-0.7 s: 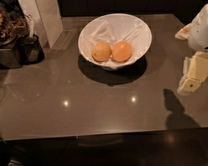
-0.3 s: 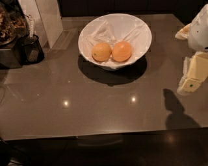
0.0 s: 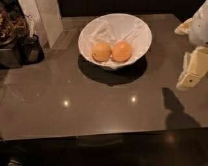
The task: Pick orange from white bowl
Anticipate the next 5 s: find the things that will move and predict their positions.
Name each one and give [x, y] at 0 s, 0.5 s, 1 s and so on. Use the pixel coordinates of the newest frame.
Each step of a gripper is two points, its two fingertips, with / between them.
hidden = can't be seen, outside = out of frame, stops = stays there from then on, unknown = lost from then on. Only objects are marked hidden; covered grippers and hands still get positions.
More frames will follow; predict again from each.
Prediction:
robot gripper with cream fingers: [181, 87]/[176, 31] [168, 71]/[163, 19] [158, 63]/[153, 14] [152, 60]/[148, 14] [150, 60]/[151, 16] [146, 59]/[148, 20] [141, 59]/[145, 24] [137, 59]/[142, 26] [133, 56]/[137, 30] [131, 55]/[135, 33] [128, 56]/[133, 27]

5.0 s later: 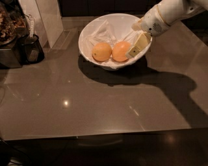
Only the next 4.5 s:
orange: [122, 52] [122, 52] [122, 51] [122, 51] [123, 51] [122, 51] [123, 51] [126, 48] [132, 43] [141, 42]
robot gripper with cream fingers: [128, 56]/[133, 27] [123, 53]/[127, 26] [121, 54]/[124, 29] [120, 56]/[123, 34] [119, 59]/[123, 40] [118, 59]/[122, 41] [119, 59]/[122, 41] [123, 56]/[125, 39] [131, 51]/[132, 33] [139, 51]/[140, 32]

